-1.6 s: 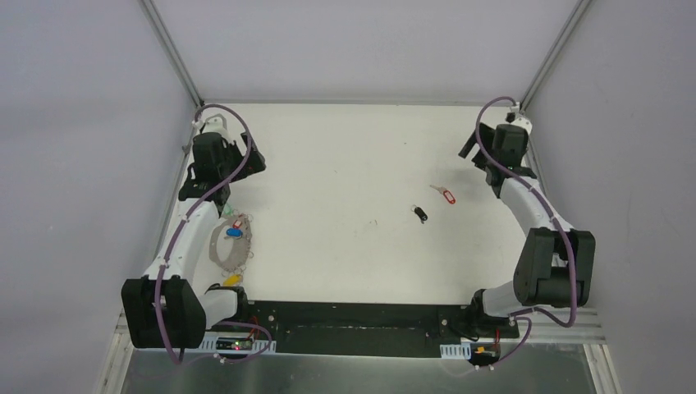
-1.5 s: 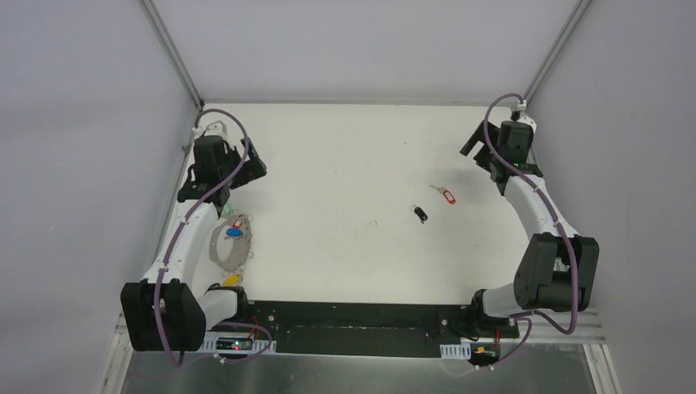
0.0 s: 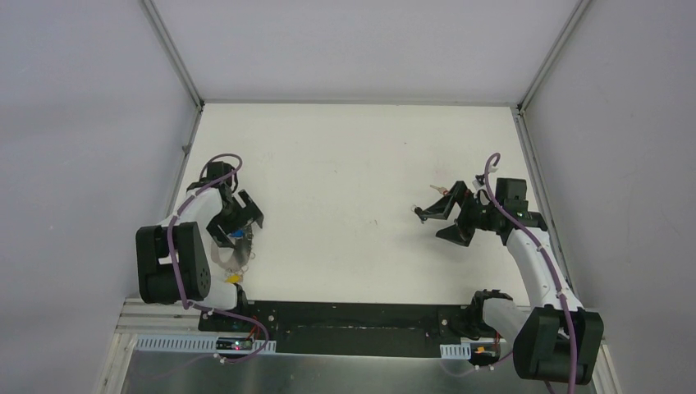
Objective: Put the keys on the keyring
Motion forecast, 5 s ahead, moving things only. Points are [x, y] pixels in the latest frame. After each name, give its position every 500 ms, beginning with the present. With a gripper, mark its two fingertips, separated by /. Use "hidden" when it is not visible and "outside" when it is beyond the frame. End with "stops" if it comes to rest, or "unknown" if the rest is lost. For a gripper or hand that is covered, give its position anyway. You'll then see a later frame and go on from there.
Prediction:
large metal keyring with coloured key tags: [232, 246] [274, 245] [319, 241] [322, 241] [322, 241] [322, 241] [322, 241] [321, 239] [332, 247] stops
robot's left gripper: [236, 239]/[261, 223] [277, 241]/[302, 228] [330, 241]/[356, 231] [303, 236]/[326, 223] [286, 250]/[309, 238] [292, 244]/[314, 234] [295, 245]/[316, 234] [296, 251]/[317, 239] [295, 251]/[315, 239] [292, 243]/[313, 232] [287, 246]/[309, 235]
robot's right gripper: [422, 213]/[436, 232] [422, 214]/[436, 234] [421, 213]/[436, 231] [392, 228]/[413, 236] [361, 234]/[374, 235] [349, 240]/[355, 240] [349, 239]/[351, 239] [347, 243]/[347, 243] [357, 253]/[362, 253] [362, 211]/[379, 208] [387, 191]/[408, 189]

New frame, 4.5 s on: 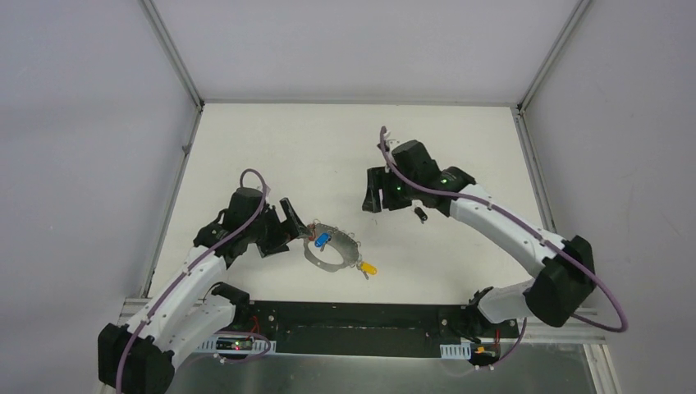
robot's left gripper: [291, 242]/[312, 232] [287, 247]/[310, 236] [295, 255]/[316, 243] [299, 252]/[317, 240] [303, 222]/[320, 214] [304, 220]/[318, 215] [308, 226]/[319, 222] [315, 212]/[324, 210] [320, 209]/[327, 208] [321, 216]/[329, 214] [320, 219]/[325, 218]
robot's right gripper: [364, 206]/[382, 203] [387, 194]/[409, 192] [369, 240]/[394, 245] [353, 240]/[371, 243] [344, 243]/[354, 243] [336, 257]/[347, 257] [340, 243]/[349, 244] [333, 231]/[333, 231] stops

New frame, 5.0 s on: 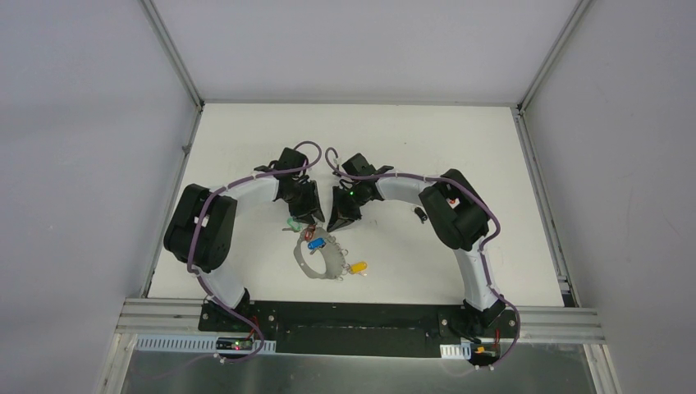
large metal keyring with coloured key tags: [321, 251] [322, 253] [327, 232] [337, 218] [348, 215] [348, 220] [346, 225] stops
robot's left gripper: [319, 219]/[325, 218] [325, 220]/[325, 220] [325, 200]/[325, 200] [332, 186]/[332, 186] [348, 192]/[348, 192] [352, 190]/[352, 190] [351, 193]/[351, 193] stops
robot's right gripper: [329, 229]/[329, 229] [337, 223]/[337, 223] [346, 199]/[356, 200] [355, 196]/[367, 194] [351, 209]/[364, 203] [351, 223]/[358, 216] [355, 221]/[355, 220] [354, 219]/[354, 219] [352, 225]/[364, 219] [370, 213]/[381, 202] [369, 208]/[373, 197]

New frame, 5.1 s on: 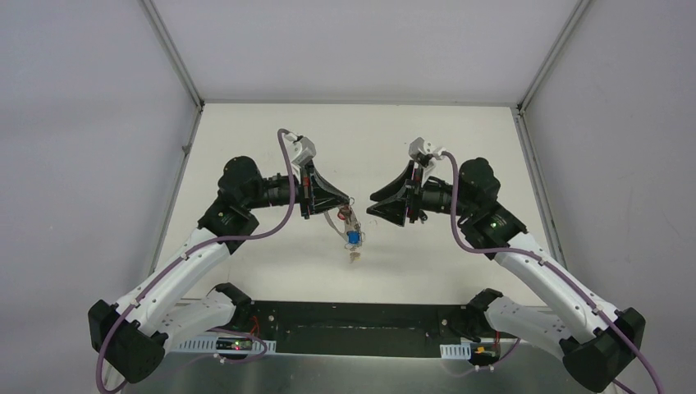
large metal keyring with coloured key tags: [346, 225] [352, 225] [354, 227] [356, 234] [367, 242] [371, 245] [370, 255] [363, 236] stops
robot's left gripper: [350, 196]/[350, 196] [353, 199]/[353, 199] [354, 200]/[354, 200] [348, 194]/[351, 206] [348, 206]/[352, 218] [359, 224]/[362, 233] [357, 223]/[358, 232] [355, 221]/[356, 228] [358, 216]/[359, 222] [355, 205]/[356, 209] [362, 202]/[362, 207]
robot's right gripper: [367, 208]/[370, 197] [355, 204]/[356, 198] [352, 206]/[352, 206] [359, 212]/[359, 212] [368, 220]/[368, 220] [371, 227]/[371, 227] [372, 232]/[372, 232] [367, 216]/[367, 216] stops

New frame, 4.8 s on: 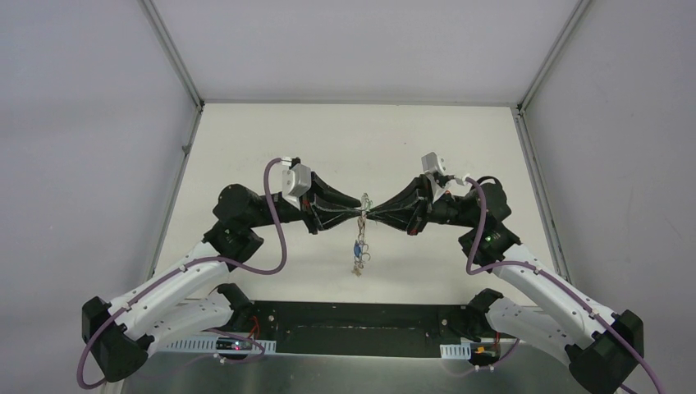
large metal keyring with coloured key tags: [362, 233] [365, 232] [365, 229] [357, 228] [346, 230] [337, 225] [325, 224] [325, 229] [324, 228] [332, 231] [340, 229]
robot's left gripper: [360, 202]/[361, 207] [365, 207]/[365, 209] [365, 209]/[365, 209] [357, 205]/[357, 205] [349, 203]/[349, 203] [340, 199]/[340, 199] [333, 198]/[333, 198] [337, 206]/[337, 206] stops
robot's right gripper: [367, 213]/[367, 213] [366, 212]/[366, 212] [369, 222]/[370, 195] [370, 221]/[376, 194] [367, 212]/[370, 200] [359, 213]/[362, 203] [346, 229]/[352, 215] [336, 231]/[345, 211] [340, 229]/[342, 224] [343, 239]/[349, 214] [352, 219]/[355, 202]

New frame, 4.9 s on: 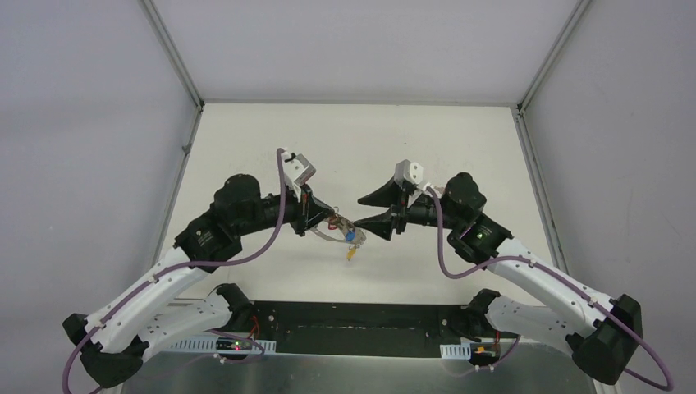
large metal keyring with coloured key tags: [339, 230] [344, 227] [345, 222] [349, 231] [348, 230] [348, 233] [348, 233] [351, 226] [357, 232] [364, 254] [361, 252]
robot's left gripper: [336, 207]/[336, 207] [344, 201]/[344, 201] [345, 202]/[345, 202] [347, 204]/[347, 204] [347, 205]/[347, 205] [348, 205]/[348, 205] [348, 205]/[348, 205] [347, 207]/[348, 210] [339, 204]/[344, 218] [357, 217]/[358, 227] [364, 226]/[365, 230]
robot's right gripper: [353, 222]/[357, 202] [346, 216]/[345, 206] [350, 215]/[349, 205] [349, 201]/[349, 194] [349, 206]/[349, 199] [350, 210]/[350, 208] [349, 212]/[348, 209] [349, 216]/[349, 216] [359, 220]/[359, 220] [368, 235]/[368, 235] [366, 237]/[366, 237]

